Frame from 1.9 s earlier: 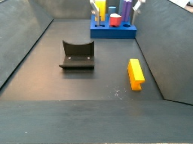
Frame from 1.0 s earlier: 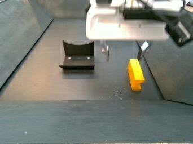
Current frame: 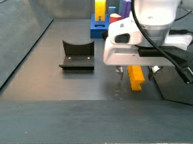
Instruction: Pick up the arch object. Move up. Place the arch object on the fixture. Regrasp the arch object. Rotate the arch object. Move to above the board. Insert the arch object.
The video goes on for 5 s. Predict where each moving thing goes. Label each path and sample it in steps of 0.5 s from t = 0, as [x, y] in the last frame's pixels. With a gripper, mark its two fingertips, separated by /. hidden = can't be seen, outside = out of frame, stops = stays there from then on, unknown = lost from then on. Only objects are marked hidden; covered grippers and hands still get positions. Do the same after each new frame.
yellow arch block: [136, 74] [136, 74] [137, 75] [138, 75] [140, 70] [142, 64] [144, 58] [146, 51] [149, 43] [154, 33] [140, 14]
gripper: [122, 78]/[148, 79] [125, 82]/[149, 82] [131, 82]/[142, 82] [131, 83]/[143, 83] [132, 78]/[143, 78] [133, 72]/[146, 72] [134, 66]/[147, 67] [136, 60]/[149, 61] [138, 53]/[152, 54] [142, 43]/[157, 44] [129, 25]/[143, 26]

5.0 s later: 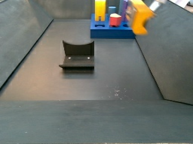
yellow arch block: [140, 14] [120, 1] [108, 0] [100, 6] [93, 12] [83, 13] [77, 17] [78, 32] [77, 46] [77, 50] [77, 50]
gripper: [129, 25]/[143, 26] [112, 11]/[125, 12] [101, 5]/[113, 6] [93, 13]/[105, 14] [86, 18]/[98, 18] [78, 18]/[90, 18] [71, 19]/[84, 19] [73, 36]/[84, 36] [73, 52]/[83, 52] [66, 54]/[88, 54] [63, 41]/[87, 42]

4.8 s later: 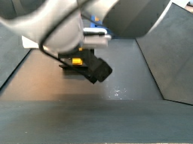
gripper: [64, 47]/[87, 47] [61, 33]/[86, 33] [61, 15]/[86, 14] [63, 5]/[88, 3] [63, 6]/[88, 3] [63, 6]/[89, 4] [63, 5]/[90, 4] [63, 4]/[90, 3] [64, 12]/[91, 10] [67, 31]/[91, 29] [69, 44]/[91, 43]

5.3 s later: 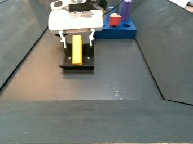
yellow arch block: [77, 50] [89, 39] [100, 28] [113, 19] [126, 12] [139, 4] [136, 5] [136, 6] stops
gripper: [68, 49]/[90, 47] [79, 43]/[89, 42] [90, 28]/[102, 28] [107, 9]/[120, 9] outside outside outside outside outside outside/[141, 1] outside/[140, 1]

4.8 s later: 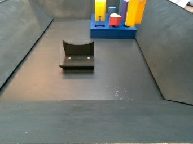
yellow arch block: [136, 7] [136, 7] [136, 9] [136, 13] [132, 29] [129, 41] [128, 47] [127, 50] stops
gripper: outside/[141, 1] outside/[140, 1] outside/[138, 1] [134, 5]/[137, 8] [130, 22]/[133, 26] [128, 35]/[130, 39] [126, 44]/[128, 48] [124, 41]/[129, 51] [124, 41]/[129, 51] [124, 41]/[129, 51] [125, 38]/[129, 48]

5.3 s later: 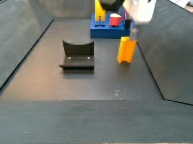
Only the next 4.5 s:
yellow arch block: [127, 50] [127, 50] [127, 50] [127, 50] [127, 50] [127, 50] [127, 50] [127, 50] [130, 41] [133, 31]
gripper: [126, 29]/[132, 38] [126, 25]/[136, 34] [123, 26]/[140, 34] [120, 27]/[142, 33] [119, 28]/[143, 31] [119, 29]/[143, 30] [118, 37]/[141, 37] [117, 47]/[138, 47] [123, 43]/[133, 42] [126, 28]/[136, 28]

